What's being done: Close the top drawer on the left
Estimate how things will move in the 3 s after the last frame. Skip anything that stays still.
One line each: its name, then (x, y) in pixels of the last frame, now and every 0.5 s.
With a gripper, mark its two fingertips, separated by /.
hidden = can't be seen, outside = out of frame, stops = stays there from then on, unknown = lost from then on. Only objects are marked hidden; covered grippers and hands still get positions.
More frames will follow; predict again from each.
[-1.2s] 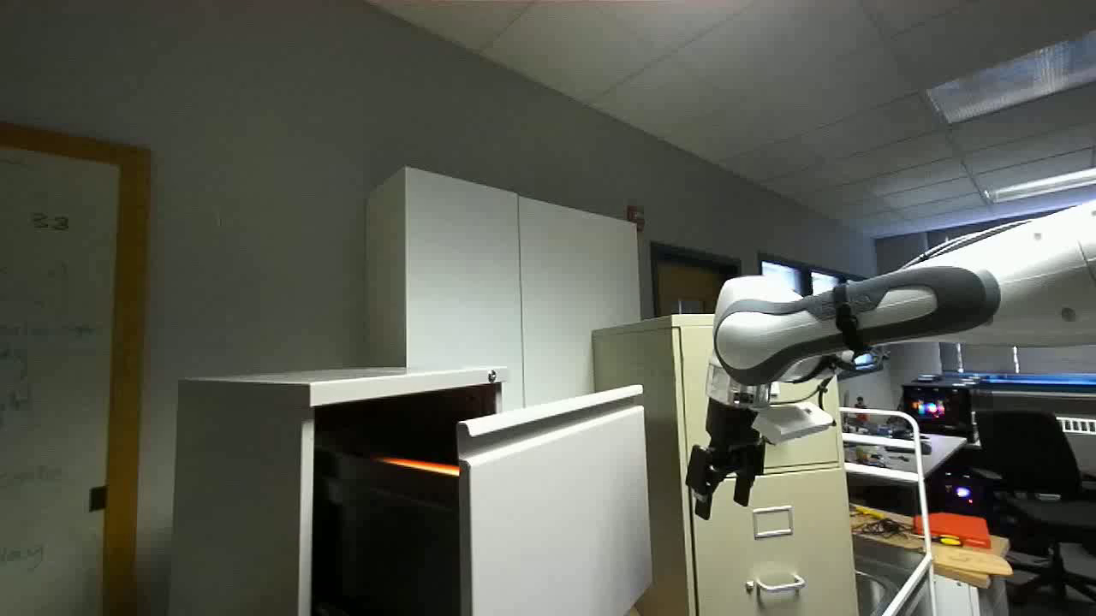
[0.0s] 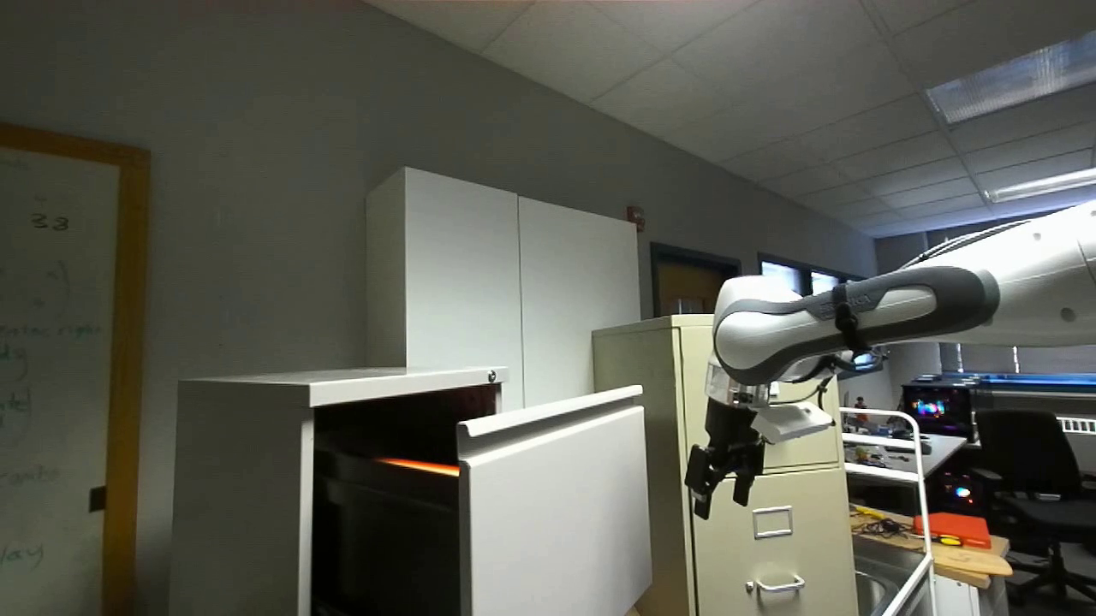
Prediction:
white cabinet drawer: (510, 515) (510, 515) (510, 515) (504, 514) (490, 513) (467, 511) (432, 503)
gripper: (740, 504)/(704, 516) (732, 502)/(702, 513) (691, 490)/(682, 494) (629, 472)/(628, 472) (590, 456)/(590, 456) (535, 431)/(535, 431) (477, 427)/(476, 427)

